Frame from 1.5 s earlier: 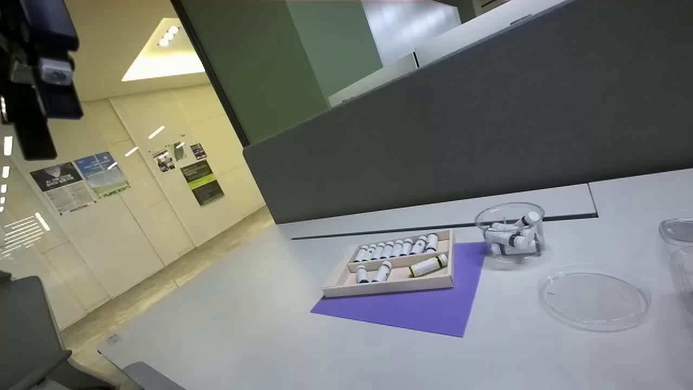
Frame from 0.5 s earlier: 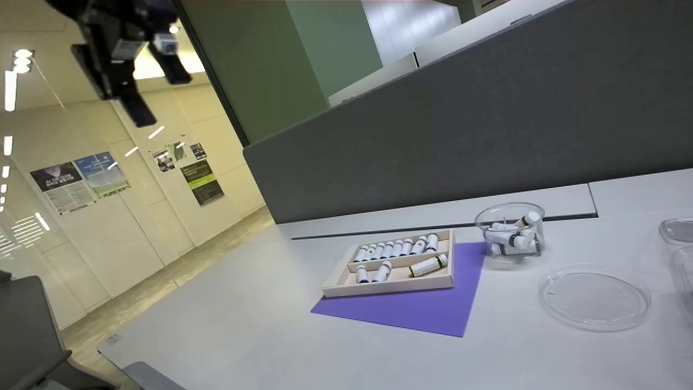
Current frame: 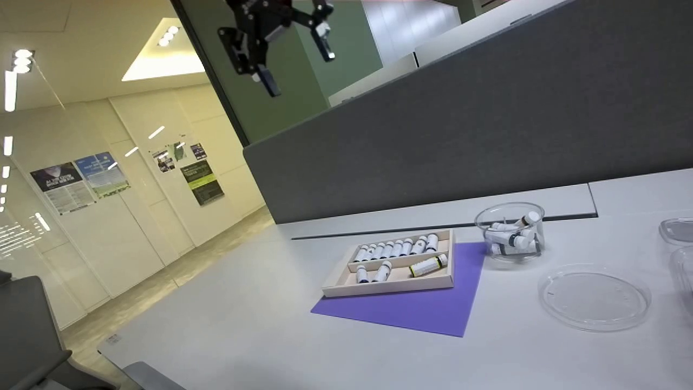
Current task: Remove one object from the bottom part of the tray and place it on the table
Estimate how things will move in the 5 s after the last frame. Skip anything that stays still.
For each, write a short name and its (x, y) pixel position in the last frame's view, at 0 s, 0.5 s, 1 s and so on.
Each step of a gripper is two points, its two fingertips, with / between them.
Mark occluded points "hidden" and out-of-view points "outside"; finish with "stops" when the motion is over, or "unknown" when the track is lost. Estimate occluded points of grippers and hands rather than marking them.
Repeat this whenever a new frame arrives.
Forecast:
gripper: (329, 60)/(279, 93) (373, 81)/(323, 106) (371, 78)/(321, 103) (410, 113)/(362, 135) (415, 189)/(377, 200) (409, 237)/(395, 240) (416, 242)/(416, 242) (415, 243)/(415, 243) (416, 256)/(416, 256) (410, 259)/(410, 259) (407, 266)/(407, 266)

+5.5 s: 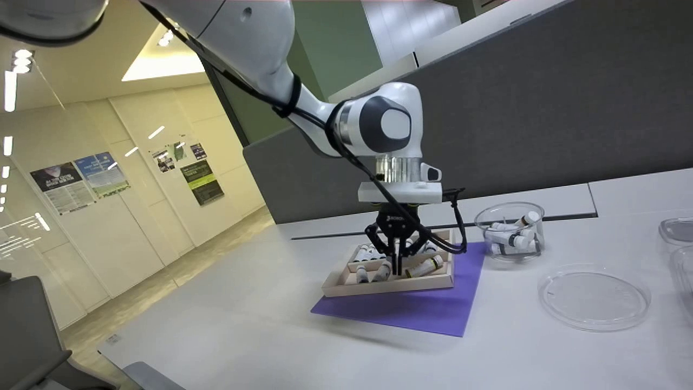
gripper: (398, 274)/(398, 274) (388, 266)/(388, 266) (393, 261)/(393, 261) (407, 264)/(407, 264) (400, 268)/(400, 268) (419, 260)/(419, 260) (429, 262)/(405, 259) (441, 256)/(398, 251) (433, 262)/(391, 256) (429, 275)/(390, 266) (423, 278)/(399, 272)

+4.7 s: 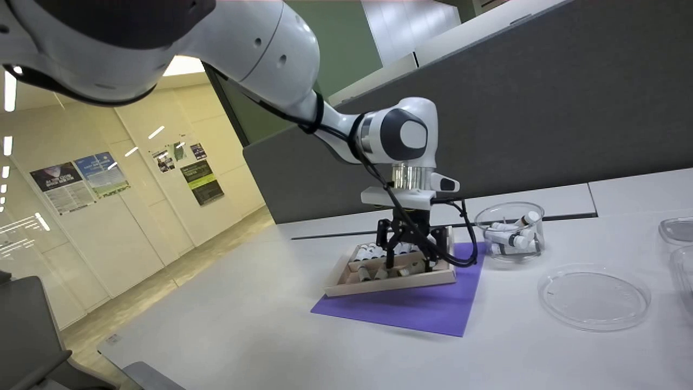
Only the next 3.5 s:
white tube with yellow-green band: (416, 268) (412, 264) (408, 261) (433, 231) (475, 256) (481, 296) (477, 312) (476, 313)
gripper: (427, 278)/(392, 269) (420, 278)/(406, 274) (412, 269)/(403, 267) (438, 234)/(428, 234) (483, 262)/(470, 260) (489, 307)/(476, 304) (486, 322)/(465, 316) (492, 274)/(441, 264)

